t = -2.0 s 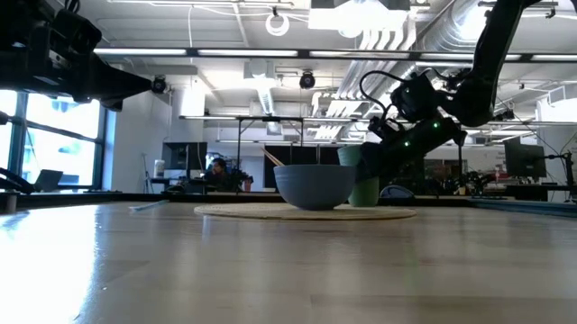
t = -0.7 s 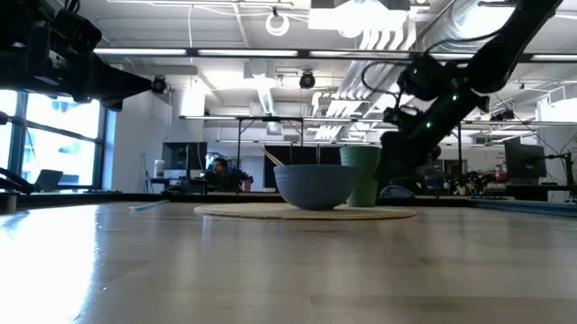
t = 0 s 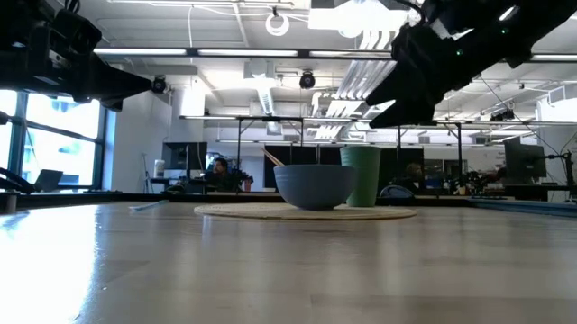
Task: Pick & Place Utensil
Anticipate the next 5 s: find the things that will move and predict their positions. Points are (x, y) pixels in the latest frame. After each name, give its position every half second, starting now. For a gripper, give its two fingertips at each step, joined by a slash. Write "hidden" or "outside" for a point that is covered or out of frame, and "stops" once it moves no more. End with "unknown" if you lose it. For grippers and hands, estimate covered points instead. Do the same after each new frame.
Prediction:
robot's left gripper: (152, 86)/(152, 86) (152, 76)/(152, 76) (155, 79)/(155, 79) (159, 102)/(159, 99) (166, 132)/(173, 121) (170, 151)/(184, 144) (158, 162)/(175, 158) (152, 161)/(170, 160) (144, 180)/(164, 180) (148, 191)/(160, 191) (160, 193)/(160, 193)
robot's right gripper: (364, 104)/(368, 125) (370, 93)/(368, 122) stops

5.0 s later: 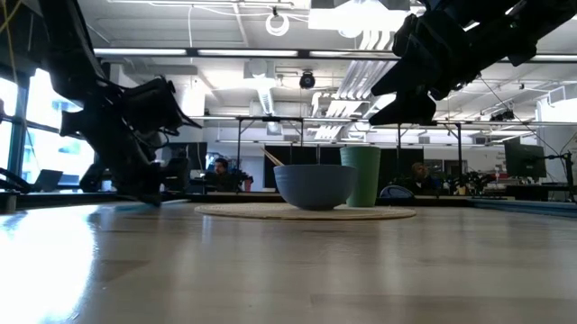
blue straw: (151, 204) (157, 171) (166, 134) (178, 89) (188, 57) (197, 49) (202, 45) (202, 44) (201, 42) (238, 41) (302, 43)
robot's left gripper: (160, 193)/(160, 193) (180, 165)/(180, 165) (186, 118)/(186, 118) (196, 68)/(196, 68) (210, 40)/(210, 40) (222, 28)/(222, 28) (222, 33)/(222, 33) (222, 32)/(222, 32) (223, 28)/(223, 28) (223, 29)/(222, 18) (203, 15)/outside
robot's right gripper: (370, 93)/(368, 122) (370, 93)/(367, 121) (346, 41)/(347, 78) (327, 15)/(331, 55) (312, 23)/(320, 63) outside/(279, 41) outside/(244, 34) outside/(242, 16) (237, 3)/(237, 4) (238, 12)/(239, 13) outside

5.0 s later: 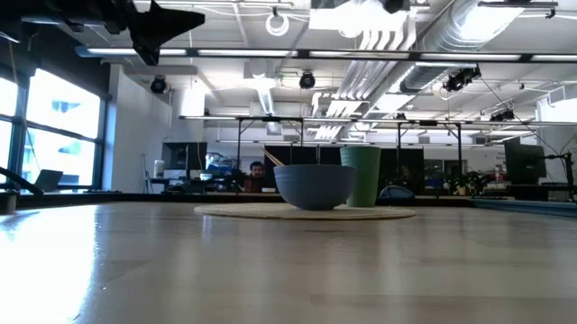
blue straw: (297, 40) (363, 83) (364, 120) (370, 136) stops
robot's left gripper: (204, 16)/outside (201, 29)/(192, 7) (200, 36)/(192, 15) (197, 27)/(189, 5) (193, 29)/(184, 7) (189, 51)/(180, 34) (186, 54)/(175, 36) (156, 36)/(137, 17) (131, 42)/(104, 23) (127, 48)/(102, 32) (126, 52)/(101, 36)
robot's right gripper: outside (364, 48)/(364, 48) (359, 96)/(362, 96) (355, 91)/(369, 92) (381, 18)/(394, 26) (401, 13)/(401, 33) outside/(416, 27) outside/(446, 5) outside/(457, 25) outside/(474, 9) outside/(490, 7)

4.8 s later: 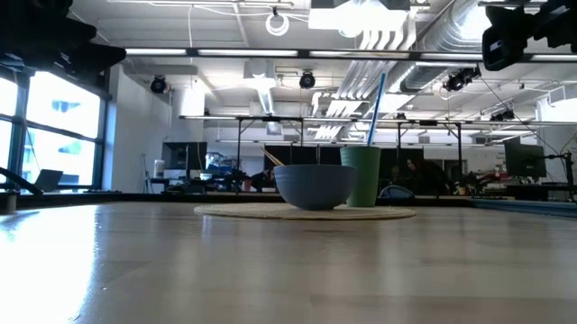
robot's left gripper: (126, 52)/(101, 36) (126, 53)/(101, 37) (126, 53)/(101, 37) (126, 53)/(101, 38) (126, 62)/(102, 49) (116, 63)/(82, 48) (111, 37)/(72, 20) (117, 43)/(81, 25) (123, 64)/(92, 48) (124, 63)/(94, 47) (144, 72)/(128, 59)
robot's right gripper: outside/(487, 8) outside/(487, 19) (495, 34)/(466, 54) (486, 52)/(460, 71) stops

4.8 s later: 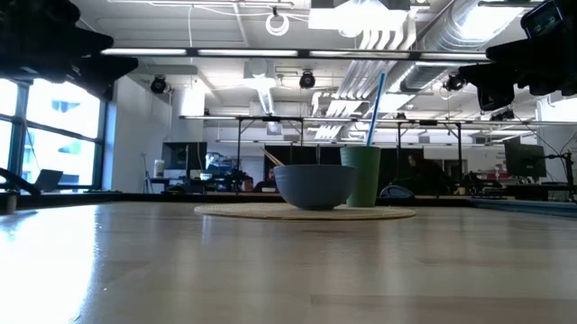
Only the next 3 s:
robot's left gripper: (139, 69)/(119, 55) (146, 70)/(132, 54) (151, 76)/(139, 60) (151, 80)/(139, 64) stops

